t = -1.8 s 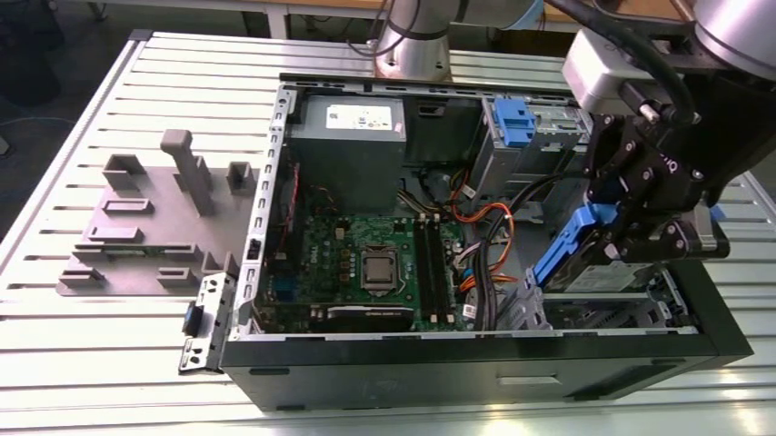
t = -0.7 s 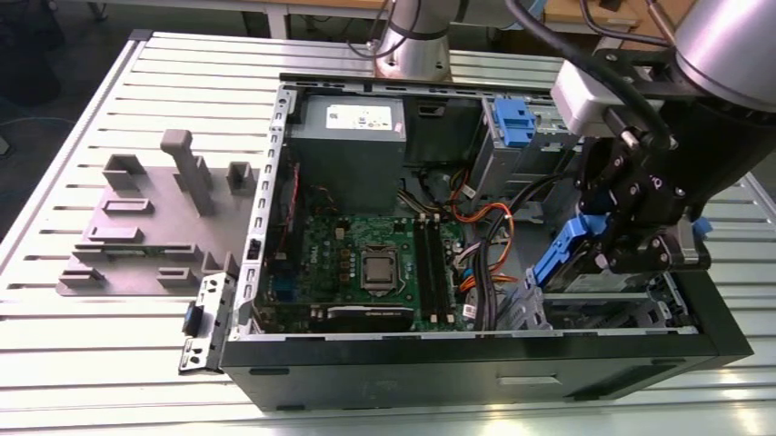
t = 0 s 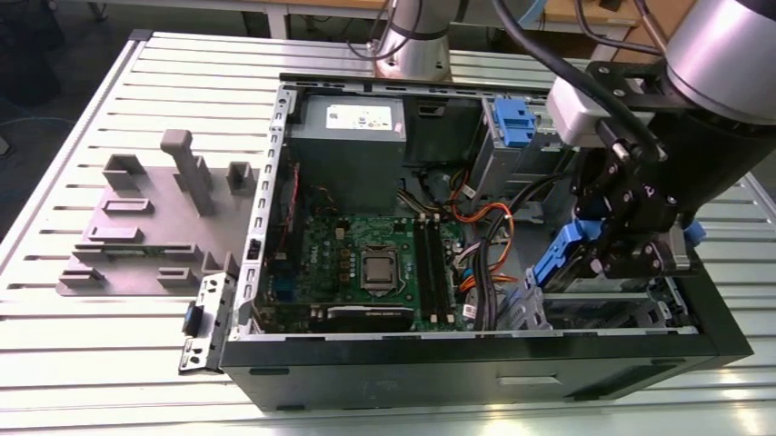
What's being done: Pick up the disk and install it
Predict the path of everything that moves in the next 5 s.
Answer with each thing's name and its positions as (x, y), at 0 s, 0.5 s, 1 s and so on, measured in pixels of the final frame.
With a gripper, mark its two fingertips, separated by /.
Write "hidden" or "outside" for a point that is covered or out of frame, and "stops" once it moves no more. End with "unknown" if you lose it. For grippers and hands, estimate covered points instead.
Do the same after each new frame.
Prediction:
hard disk in blue caddy: (605, 265) (601, 269) (598, 272) (595, 275) (592, 278) (592, 279) (592, 279) (578, 296) (574, 301) stops
gripper: (574, 246)/(584, 272) (571, 249)/(581, 275) (568, 253)/(578, 279) (566, 256)/(575, 282) (564, 258)/(573, 284) (563, 259)/(572, 285) (563, 259)/(572, 285) (562, 256)/(574, 289) (564, 261)/(572, 284) (566, 270)/(569, 276) (568, 273)/(568, 273)

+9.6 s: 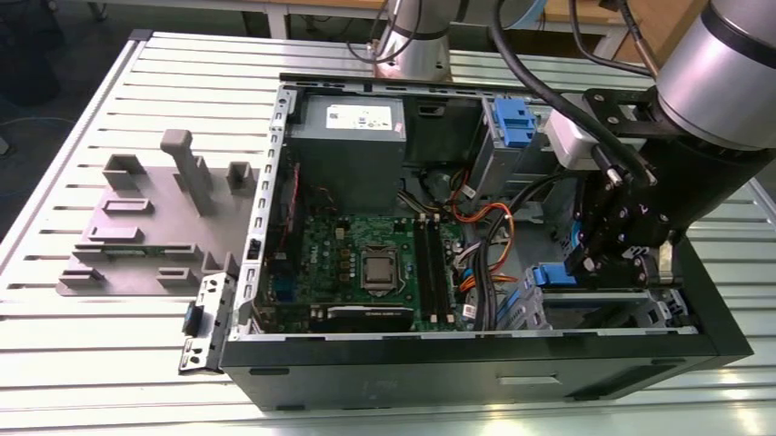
gripper: (577, 269)/(578, 270) (578, 269)/(579, 270) (585, 269)/(585, 270) (590, 269)/(591, 270) (592, 269)/(592, 269) (596, 264)/(596, 264) (601, 262)/(602, 262) (612, 261)/(612, 262) (620, 261)/(621, 262) (628, 261)/(628, 262) (628, 261)/(629, 262)

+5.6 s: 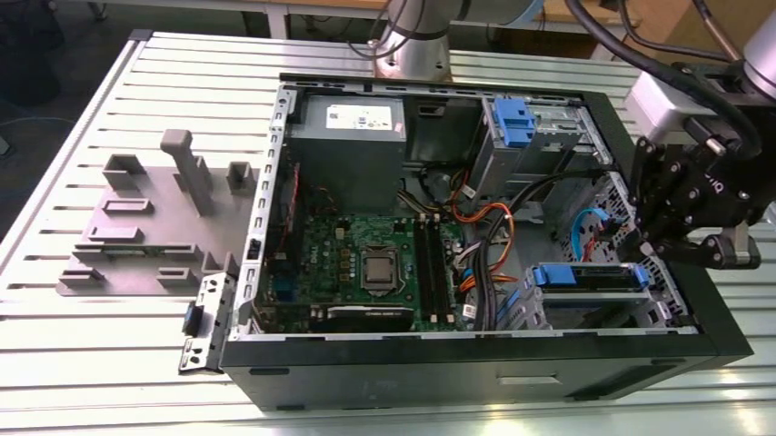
gripper: (630, 256)/(631, 257) (629, 251)/(630, 252) (629, 247)/(629, 248) (630, 246)/(630, 246) (631, 243)/(632, 243) (632, 241)/(632, 242) (634, 240)/(634, 240) (637, 238)/(637, 239) (641, 236)/(641, 236) (641, 232)/(644, 238) (640, 227)/(648, 242)

